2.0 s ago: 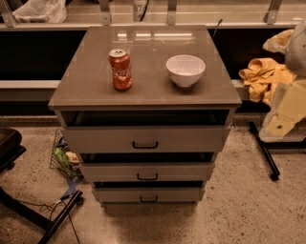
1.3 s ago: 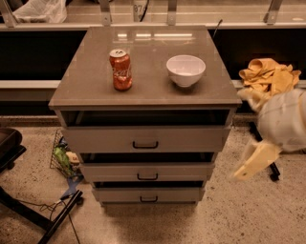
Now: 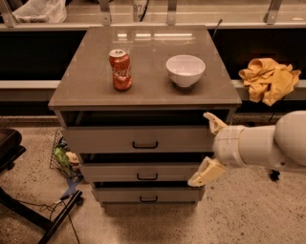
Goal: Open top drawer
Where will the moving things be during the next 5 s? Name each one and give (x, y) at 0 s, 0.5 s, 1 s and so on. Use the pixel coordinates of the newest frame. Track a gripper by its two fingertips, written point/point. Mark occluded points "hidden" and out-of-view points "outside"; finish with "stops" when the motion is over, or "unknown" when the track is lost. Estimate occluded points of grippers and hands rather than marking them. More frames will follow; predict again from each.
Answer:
robot gripper: (205, 114)/(190, 183) (196, 119)/(180, 183) (190, 116)/(174, 173) (187, 110)/(171, 163) (184, 110)/(170, 163) (180, 113)/(170, 162) (178, 116)/(170, 158) (174, 121)/(169, 143) (174, 123)/(170, 140) (174, 125)/(170, 141) (174, 128)/(171, 142)

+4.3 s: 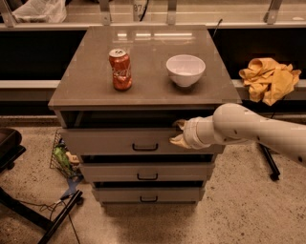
gray drawer with black handle: (146, 134) (145, 136) (145, 136) (145, 137) (145, 138) (145, 139) (145, 139) (145, 140) (145, 142) stops
robot gripper: (174, 124)/(170, 140) (174, 127)/(171, 142) (174, 128)/(171, 142) (174, 129)/(171, 144) (174, 132)/(172, 145) (175, 134)/(173, 147) (175, 134)/(173, 147) (174, 136)/(173, 149) (175, 140)/(174, 152) (175, 143)/(175, 154) (175, 143)/(175, 154)

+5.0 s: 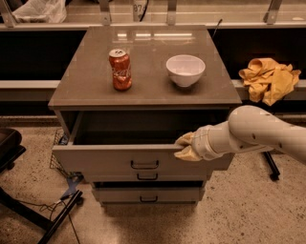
gray drawer with black handle: (145, 143) (145, 144) (145, 146) (144, 150) (144, 152) (144, 153) (144, 156) (144, 156) (145, 156) (145, 155) (144, 152)
robot gripper: (175, 143)/(175, 154) (175, 144)/(175, 155) (176, 147)/(176, 159) (177, 155)/(177, 167) (178, 159)/(178, 172) (179, 161)/(179, 173) (180, 167)/(180, 180) (181, 168)/(181, 179) (182, 169)/(182, 176) (183, 164)/(183, 169) (184, 148)/(185, 153)

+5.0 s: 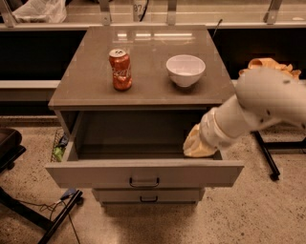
gray drawer with black handle: (144, 152) (144, 152) (144, 152) (144, 152) (144, 152) (144, 155) (144, 158) (144, 171) (144, 171) (143, 176) (143, 176)
robot gripper: (184, 148)/(185, 153) (183, 146)/(184, 151) (180, 145)/(180, 150) (174, 145)/(175, 150) (169, 145)/(169, 150) (173, 152)/(174, 157) (177, 159)/(178, 163) (187, 173)/(189, 178) (193, 179)/(195, 184) (203, 190)/(205, 195) (202, 184)/(203, 190)

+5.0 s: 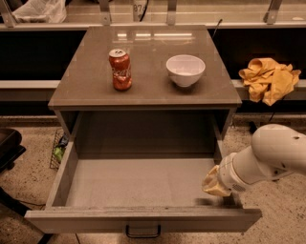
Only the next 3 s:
robot gripper: (202, 184)/(203, 190) (205, 170)/(207, 175) (202, 170)/(204, 176) (198, 177)/(198, 183) (195, 182)/(196, 187) (192, 187)/(193, 192) (193, 175)/(192, 201)

